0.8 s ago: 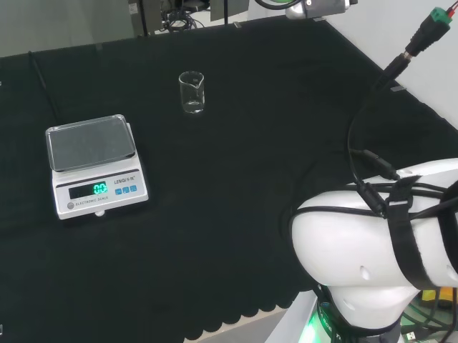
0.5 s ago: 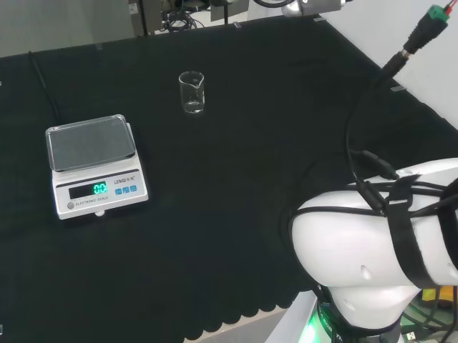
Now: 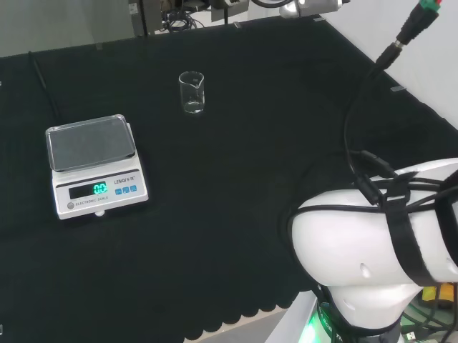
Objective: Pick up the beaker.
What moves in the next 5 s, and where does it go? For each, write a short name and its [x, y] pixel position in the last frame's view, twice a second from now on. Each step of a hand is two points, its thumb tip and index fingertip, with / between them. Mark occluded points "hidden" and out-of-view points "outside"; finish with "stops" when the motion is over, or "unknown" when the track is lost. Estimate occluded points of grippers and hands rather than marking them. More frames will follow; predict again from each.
white and black robot hand: outside outside [199, 29]/[252, 34] [194, 32]/[243, 37] [184, 43]/[228, 48] [178, 59]/[217, 64] [176, 73]/[213, 76] [175, 82]/[211, 83] [175, 87]/[210, 87] [176, 94]/[209, 92] [178, 99]/[208, 96]

